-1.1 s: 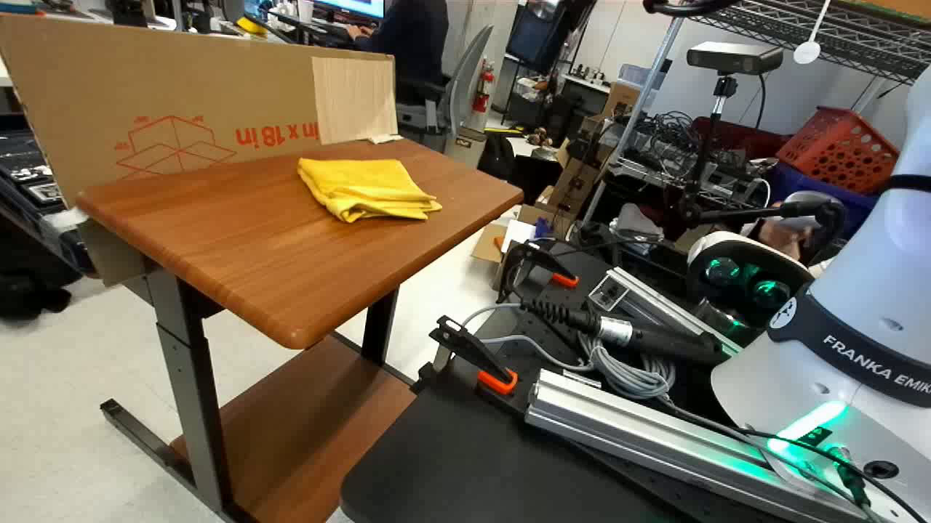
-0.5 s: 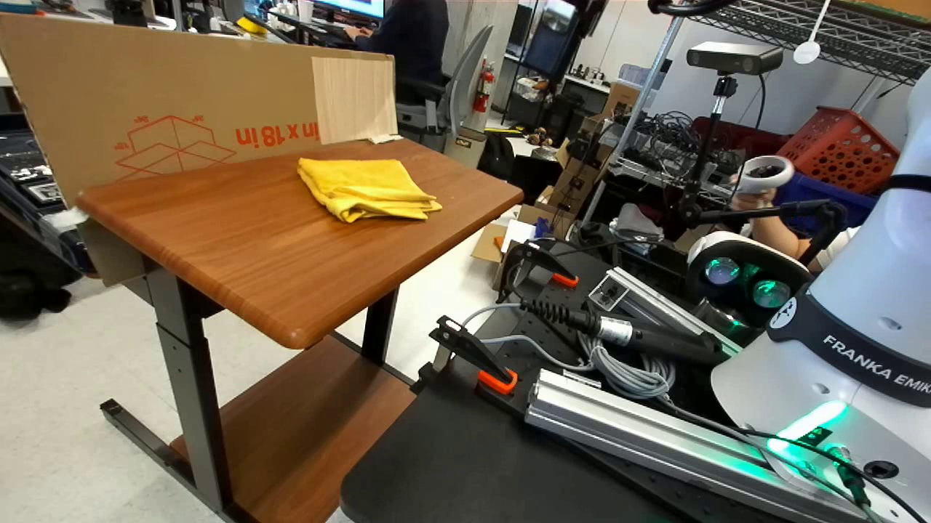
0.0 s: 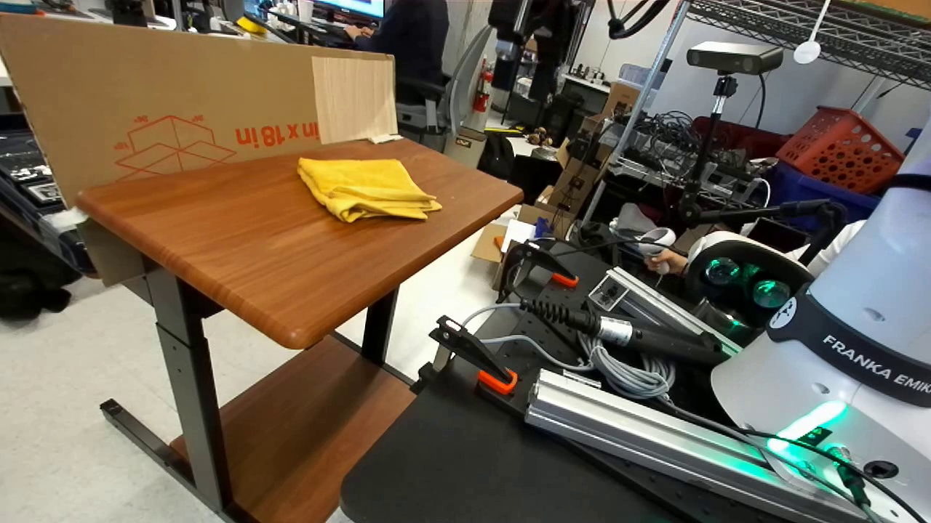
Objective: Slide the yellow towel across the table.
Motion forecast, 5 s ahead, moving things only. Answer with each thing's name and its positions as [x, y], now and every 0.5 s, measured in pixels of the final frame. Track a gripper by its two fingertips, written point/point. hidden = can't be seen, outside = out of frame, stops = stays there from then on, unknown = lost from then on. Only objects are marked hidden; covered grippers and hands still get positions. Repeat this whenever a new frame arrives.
yellow towel: [367, 189] [367, 189] [367, 189] [364, 189] [361, 190] [344, 196] [271, 225] [295, 186] [351, 166] [417, 158] [416, 172]
gripper: [534, 102]/[501, 93] [468, 143]/[417, 131] [446, 151]/[393, 139] [392, 161]/[336, 141] [382, 200]/[331, 184] [366, 208]/[311, 193] [302, 236]/[228, 217] [299, 197]/[239, 167] [379, 172]/[338, 144] [431, 157]/[402, 129] [428, 183]/[392, 159]

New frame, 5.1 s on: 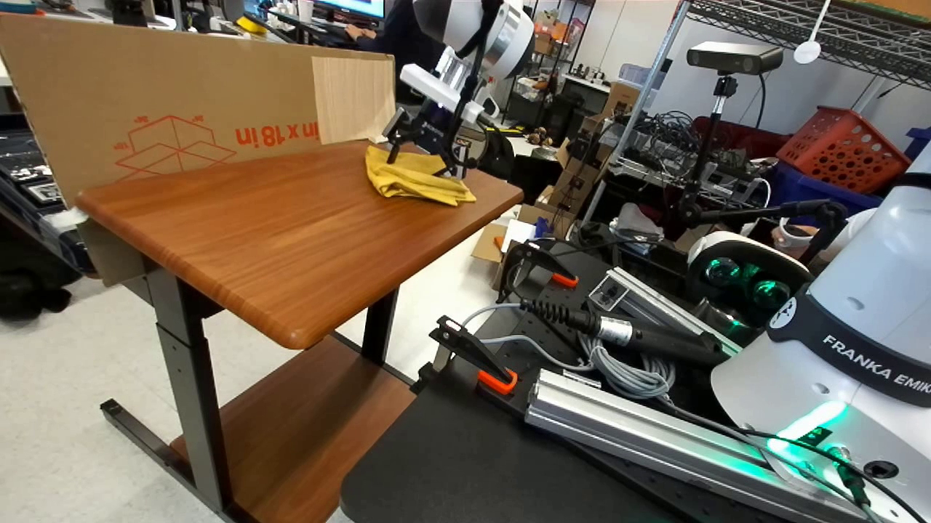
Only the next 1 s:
yellow towel: [416, 176] [415, 216] [394, 245]
gripper: [431, 192]/[391, 170] [435, 217]/[380, 202] [419, 238]/[355, 229]

